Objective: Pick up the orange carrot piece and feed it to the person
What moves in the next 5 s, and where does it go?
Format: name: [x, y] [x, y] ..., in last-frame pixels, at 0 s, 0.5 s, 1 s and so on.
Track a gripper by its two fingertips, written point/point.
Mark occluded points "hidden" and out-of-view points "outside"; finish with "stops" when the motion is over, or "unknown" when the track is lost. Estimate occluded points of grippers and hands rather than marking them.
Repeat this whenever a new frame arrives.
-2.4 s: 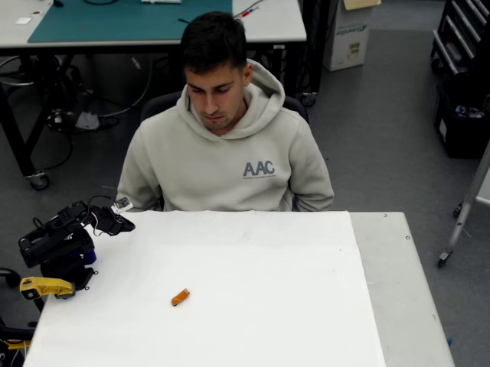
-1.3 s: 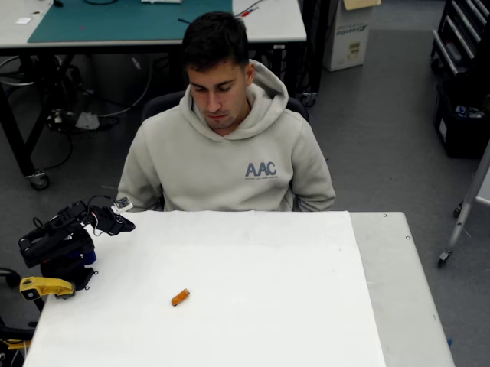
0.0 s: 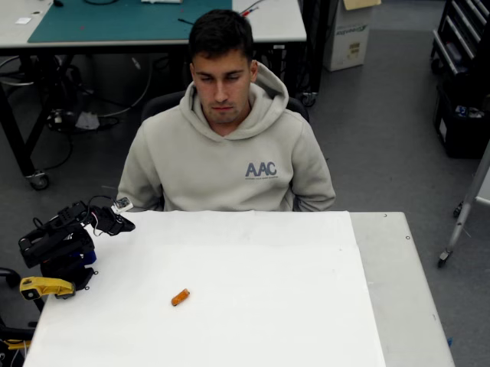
gripper: [137, 228]/[137, 228] [137, 228]/[137, 228] [136, 233]/[136, 233] [159, 228]/[159, 229] [177, 250]/[177, 250] [179, 275]/[180, 275] [173, 290]/[173, 290] stops

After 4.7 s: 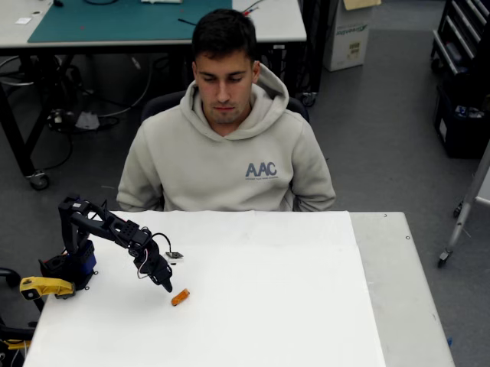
gripper: [173, 292]/[174, 292] [177, 290]/[177, 291] [183, 291]/[185, 294] [184, 289]/[187, 295] [183, 294]/[187, 301] [183, 294]/[187, 301] [184, 292]/[187, 299] [173, 296]/[177, 304] [170, 302]/[172, 310] [174, 298]/[177, 305] [179, 301]/[183, 308]

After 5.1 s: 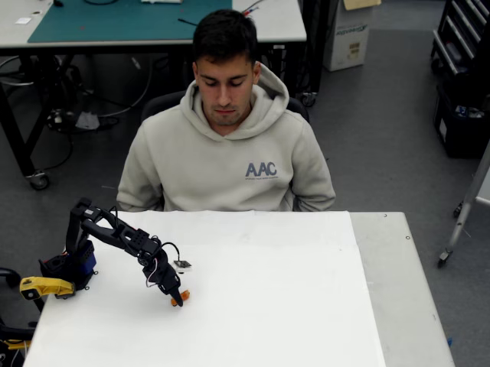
orange carrot piece: [181, 297] [181, 297] [202, 278] [226, 239] [233, 206] [235, 180] [235, 168] [230, 143] [224, 132] [220, 129] [221, 129]
gripper: [179, 301]/[182, 308] [178, 302]/[179, 305] [204, 284]/[206, 286] [228, 239]/[230, 240] [242, 205]/[244, 205] [241, 181]/[243, 181] [239, 170]/[241, 169] [236, 141]/[236, 140] [227, 129]/[227, 128] stops

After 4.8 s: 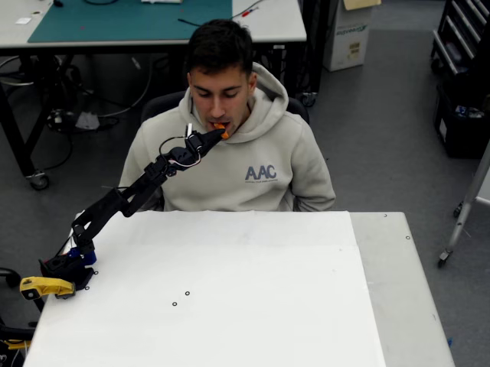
orange carrot piece: [221, 130] [220, 128] [221, 125] [221, 124] [221, 122] stops
gripper: [226, 129]/[226, 127] [225, 127]/[225, 126] [226, 127]/[226, 124] [232, 135]/[233, 132] [235, 144]/[236, 144] [231, 175]/[232, 175] [196, 199]/[196, 199] [153, 211]/[153, 212] [139, 228]/[140, 228] [130, 232]/[131, 232] [130, 232]/[131, 232]

